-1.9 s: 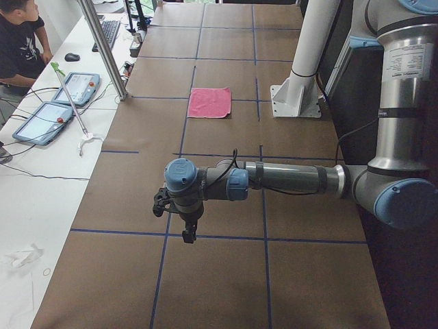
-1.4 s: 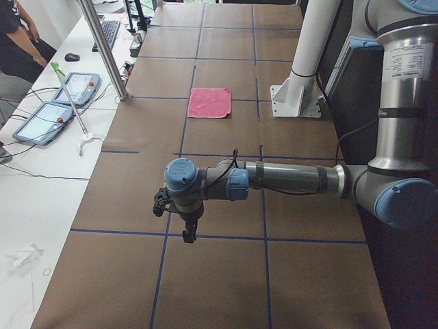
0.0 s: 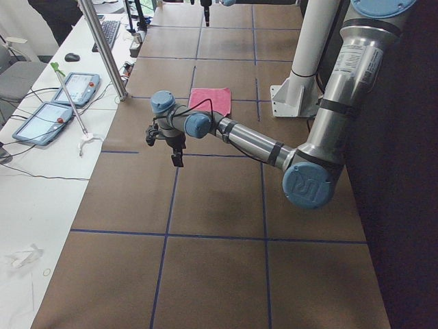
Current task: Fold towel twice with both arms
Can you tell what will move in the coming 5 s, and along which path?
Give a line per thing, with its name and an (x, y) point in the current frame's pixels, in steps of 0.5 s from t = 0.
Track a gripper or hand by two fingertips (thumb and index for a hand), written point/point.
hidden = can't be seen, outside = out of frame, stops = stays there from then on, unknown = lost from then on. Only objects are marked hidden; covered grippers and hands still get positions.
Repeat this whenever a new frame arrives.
robot's left gripper: (182, 165)/(185, 149) (197, 134)/(196, 121) (213, 119)/(207, 108) (224, 114)/(216, 105) (233, 113)/(224, 103) (234, 114)/(225, 105) (233, 117)/(224, 108) (231, 121)/(222, 111) (230, 120)/(222, 111) (230, 119)/(225, 112) (230, 118)/(226, 113)
robot's right gripper: (208, 28)/(208, 22) (210, 47)/(213, 41) (219, 68)/(224, 61) (224, 79)/(229, 72) (222, 84)/(228, 76) (217, 87)/(224, 79) stops

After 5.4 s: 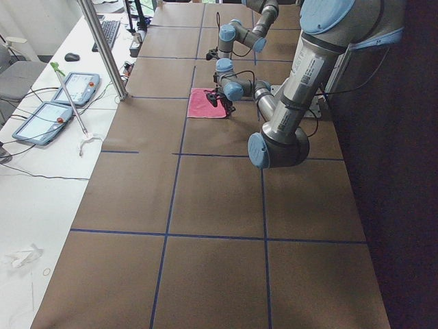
robot's left gripper: (229, 116)/(228, 115) (228, 115)/(228, 115) (228, 115)/(228, 115) (228, 115)/(228, 115) (228, 115)/(228, 115) (228, 115)/(228, 115) (228, 115)/(228, 115) (228, 114)/(228, 114) (228, 114)/(228, 114) (233, 109)/(233, 109) (238, 106)/(237, 106)
robot's right gripper: (218, 88)/(226, 81) (219, 88)/(227, 81) (226, 93)/(234, 85) (225, 92)/(233, 84) (224, 92)/(232, 85) (225, 92)/(231, 87) (227, 91)/(228, 90) (227, 90)/(228, 90) (226, 88)/(226, 88) (229, 87)/(229, 86) (233, 85)/(233, 85)

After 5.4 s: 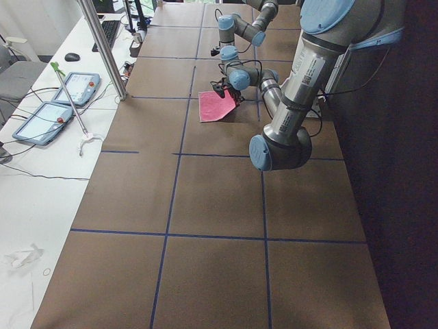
pink and grey towel: (217, 105) (215, 105) (213, 106) (212, 106) (212, 106) (211, 107) stops
hand on the left: outside outside outside outside outside outside (10, 49)/(11, 54) (17, 56)/(18, 63) (17, 59)/(17, 65) (14, 60)/(12, 66) (14, 67)/(12, 71)
hand on the right: outside outside (16, 7)/(16, 11) (21, 13)/(23, 19) (31, 16)/(35, 22) (46, 17)/(51, 21) (51, 22)/(56, 27) (46, 34)/(51, 39) (41, 34)/(45, 40) (36, 31)/(39, 37) (32, 36)/(35, 41)
robot's left gripper: (238, 106)/(238, 106) (233, 106)/(233, 106) (226, 109)/(226, 109) (223, 111)/(223, 111) (219, 113)/(218, 112) (214, 113)/(214, 113) (210, 113)/(210, 113) (207, 113)/(207, 113) (206, 113)/(205, 112) (206, 114)/(197, 106) (204, 114)/(196, 102)
robot's right gripper: (231, 83)/(231, 83) (227, 83)/(228, 83) (223, 83)/(223, 83) (219, 86)/(219, 86) (215, 87)/(215, 87) (212, 86)/(212, 86) (209, 87)/(209, 87) (206, 88)/(206, 88) (203, 89)/(204, 89) (190, 83)/(198, 80) (188, 69)/(197, 65)

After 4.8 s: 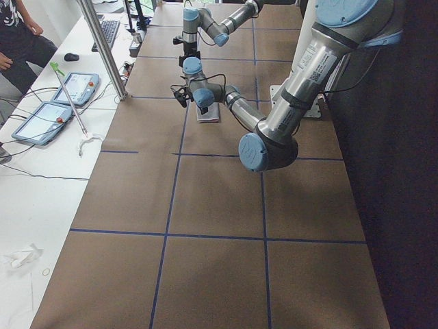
hand on the left: (12, 61)/(10, 66) (18, 78)/(16, 82) outside (6, 62)/(10, 69) (5, 54)/(8, 59) (4, 40)/(5, 41) (3, 26)/(1, 23) (7, 19)/(10, 15) (13, 14)/(22, 10) (20, 14)/(27, 9) (25, 14)/(30, 9)
hand on the right: (32, 29)/(36, 35) (31, 50)/(35, 54) (22, 37)/(24, 42) (23, 40)/(25, 45) (28, 50)/(31, 55) (30, 55)/(33, 60) (32, 60)/(35, 65) outside outside outside outside
robot's left gripper: (204, 114)/(194, 103) (205, 115)/(199, 101) (214, 120)/(209, 106) (215, 124)/(211, 112) (216, 124)/(213, 113) (217, 123)/(214, 113) (218, 123)/(216, 115) (219, 121)/(217, 117) (218, 118)/(218, 118) (218, 115)/(218, 115) (215, 103)/(215, 102)
robot's right gripper: (186, 74)/(196, 70) (195, 61)/(201, 56) (202, 50)/(204, 45) (206, 35)/(206, 28) (206, 29)/(205, 22) (205, 29)/(205, 22) (205, 29)/(205, 22) (205, 29)/(205, 22) (205, 28)/(205, 22) stops

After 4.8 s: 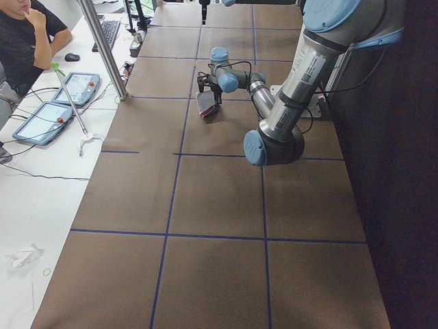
hand on the left: (25, 14)/(29, 9) (26, 14)/(30, 9) (27, 15)/(31, 8) (28, 15)/(32, 8) (25, 16)/(30, 9) (7, 15)/(18, 10) (6, 13)/(16, 9) stops
robot's left gripper: (217, 106)/(217, 106) (211, 97)/(211, 96) (208, 90)/(208, 90) (209, 89)/(209, 89) (209, 87)/(210, 87) (208, 88)/(210, 85) (203, 81)/(209, 74) (192, 85)/(198, 75) (174, 112)/(182, 98) (165, 161)/(174, 143) (170, 203)/(178, 183)
robot's right gripper: (204, 25)/(204, 19) (205, 24)/(205, 18) (205, 24)/(205, 18) (206, 23)/(206, 18) (206, 23)/(206, 17) (206, 22)/(206, 17) (205, 20)/(205, 15) (204, 13)/(203, 8) (204, 5)/outside (208, 3)/outside (214, 6)/(212, 0)

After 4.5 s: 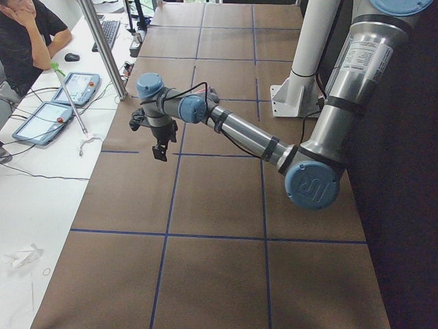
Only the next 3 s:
robot's left gripper: (165, 160)/(174, 142) (169, 203)/(178, 182) (183, 227)/(191, 205) (195, 247)/(202, 224) (190, 241)/(197, 217) (193, 246)/(199, 221) (194, 249)/(199, 224)
robot's right gripper: (208, 3)/outside (214, 6)/(212, 0) (221, 8)/(219, 2) stops

